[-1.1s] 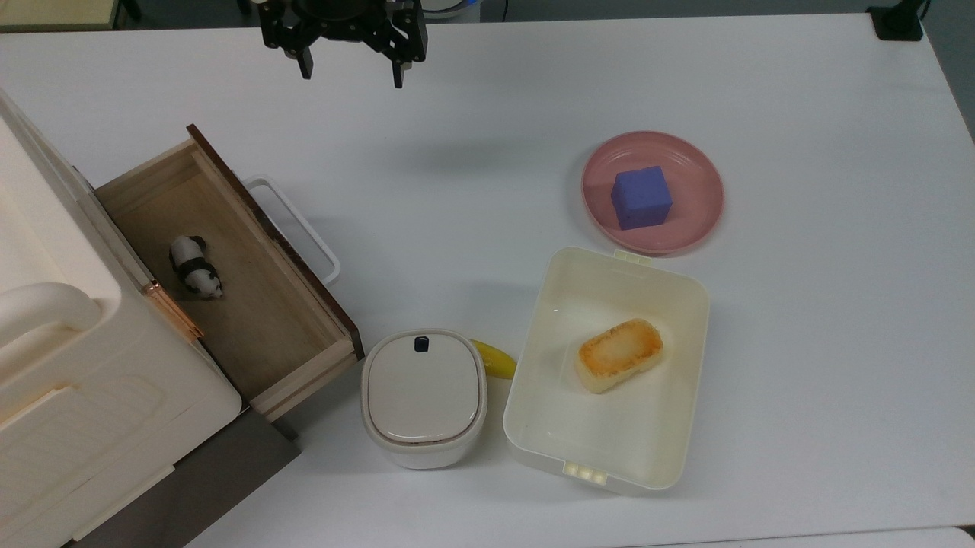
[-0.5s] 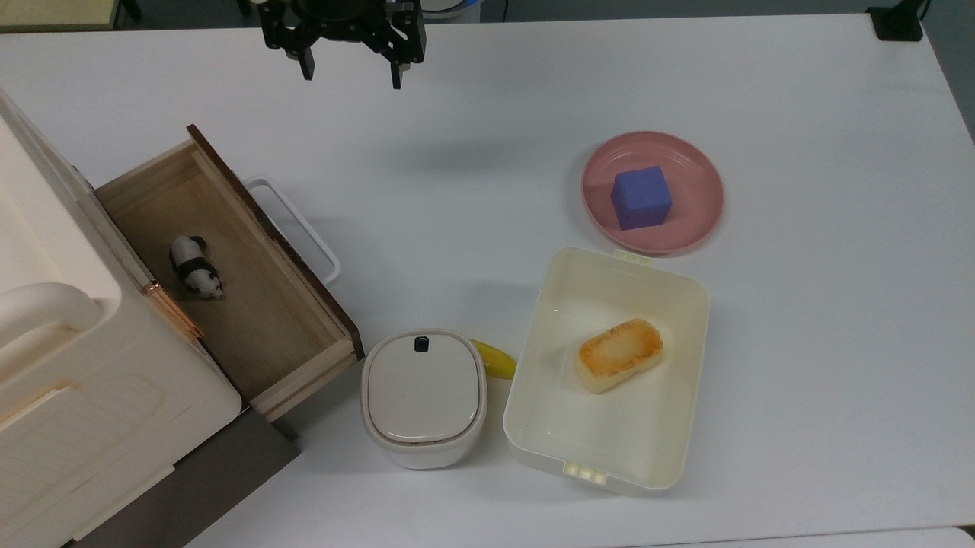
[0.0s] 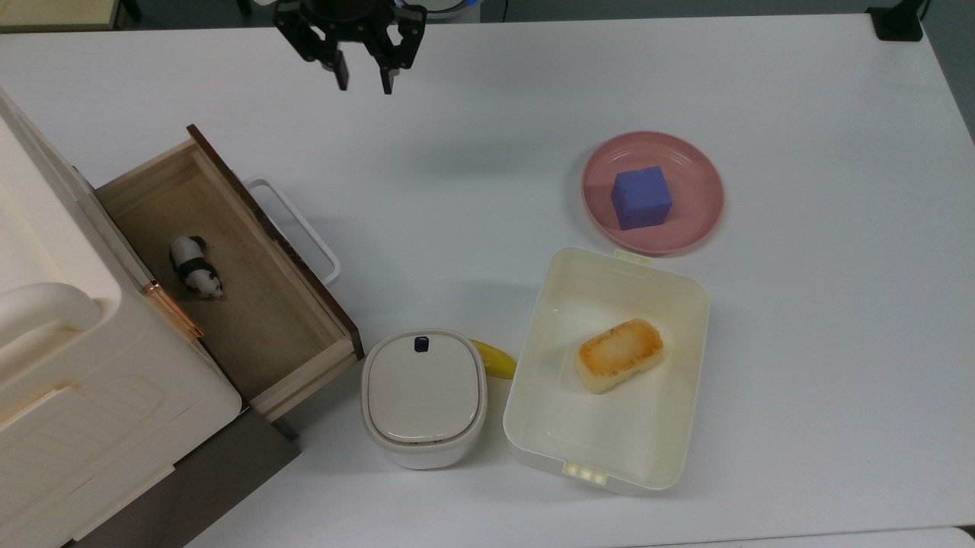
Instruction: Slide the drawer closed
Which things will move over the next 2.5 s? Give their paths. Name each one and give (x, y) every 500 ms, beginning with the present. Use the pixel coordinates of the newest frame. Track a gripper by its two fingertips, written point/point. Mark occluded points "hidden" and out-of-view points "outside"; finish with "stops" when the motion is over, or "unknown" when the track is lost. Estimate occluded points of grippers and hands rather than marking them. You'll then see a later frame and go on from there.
wooden drawer with white handle: (222, 280) (222, 280) (215, 284) (169, 310) (128, 336) (128, 336)
gripper: (349, 84)/(389, 87) (373, 121)/(374, 121) (326, 211)/(327, 211) (257, 260)/(257, 261) (205, 274)/(206, 276) (301, 184)/(329, 193)

